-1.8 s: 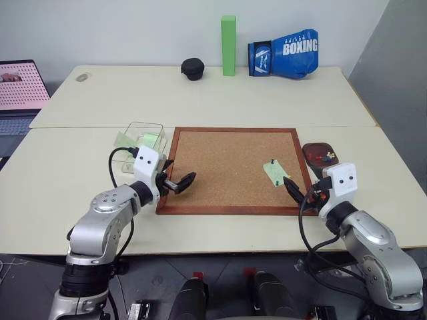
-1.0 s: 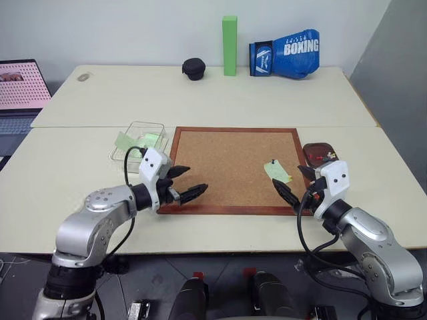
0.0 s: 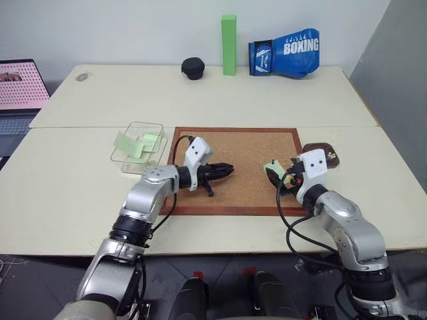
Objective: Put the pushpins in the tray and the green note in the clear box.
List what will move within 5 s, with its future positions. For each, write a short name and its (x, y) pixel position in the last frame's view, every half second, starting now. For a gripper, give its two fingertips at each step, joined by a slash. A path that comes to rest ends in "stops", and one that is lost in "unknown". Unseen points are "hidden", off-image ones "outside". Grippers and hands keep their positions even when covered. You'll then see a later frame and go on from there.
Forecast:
right gripper: (266, 168)/(291, 159) (261, 158)/(280, 153) (258, 160)/(278, 155) (269, 160)/(274, 159) (272, 159)/(274, 158) (278, 152)/(281, 151) (285, 145)/(288, 143) (301, 143)/(304, 142) (322, 144)/(325, 144) (320, 147)/(337, 144) (302, 158)/(324, 152)

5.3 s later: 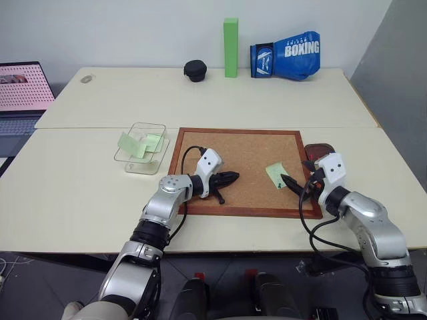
yellow pushpin: hidden (292, 180) hidden hidden hidden hidden hidden hidden hidden (330, 155) hidden
right gripper: (281, 175)/(302, 161) (279, 177)/(293, 169) (284, 177)/(299, 171) (287, 178)/(289, 176) (287, 175)/(289, 173) (291, 164)/(293, 162) (311, 155)/(314, 153) (325, 144)/(328, 143) (318, 145)/(337, 142) (312, 147)/(335, 141) (292, 160)/(315, 149)

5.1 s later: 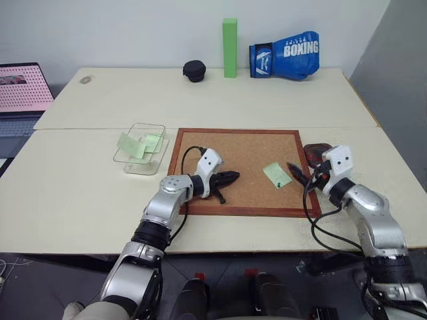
green paper note: (277, 175) (277, 175) (277, 175) (277, 175) (276, 170) (274, 163) (274, 155) (260, 155) (253, 156) stops
left gripper: (240, 173)/(240, 175) (240, 173)/(240, 175) (240, 173)/(240, 175) (240, 173)/(240, 175) (241, 169)/(241, 172) (242, 165)/(243, 168) (246, 156)/(244, 164) (250, 149)/(246, 167) (252, 146)/(248, 163) (258, 150)/(254, 160) (262, 153)/(259, 158)
right gripper: (288, 163)/(311, 151) (272, 178)/(289, 165) (269, 185)/(280, 175) (272, 182)/(275, 179) (273, 174)/(275, 171) (274, 164)/(276, 161) (275, 154)/(277, 151) (264, 152)/(266, 149) (258, 154)/(260, 152) (258, 157)/(260, 154) (259, 158)/(261, 155)

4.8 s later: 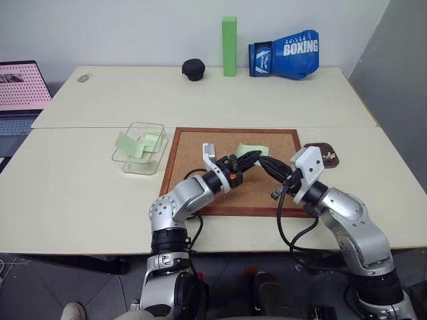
green paper note: (253, 155) (255, 157) (255, 160) (260, 162) (270, 165) (277, 167) (276, 165) (275, 167) (269, 166) hidden hidden
left gripper: (262, 151)/(258, 157) (262, 156)/(260, 159) (263, 158)/(261, 161) (268, 161)/(267, 164) (276, 165)/(276, 168) (283, 169)/(283, 171) (283, 167)/(283, 169) (281, 168)/(281, 170) (274, 167)/(274, 169) (218, 156)/(219, 157) (136, 141)/(139, 141)
right gripper: (258, 159)/(260, 156) (261, 156)/(263, 153) (264, 152)/(266, 149) (278, 148)/(281, 146) (300, 144)/(304, 143) (316, 141)/(326, 139) (312, 140)/(335, 138) (312, 146)/(334, 141) (310, 147)/(335, 142) (281, 155)/(306, 142) (244, 159)/(268, 140)

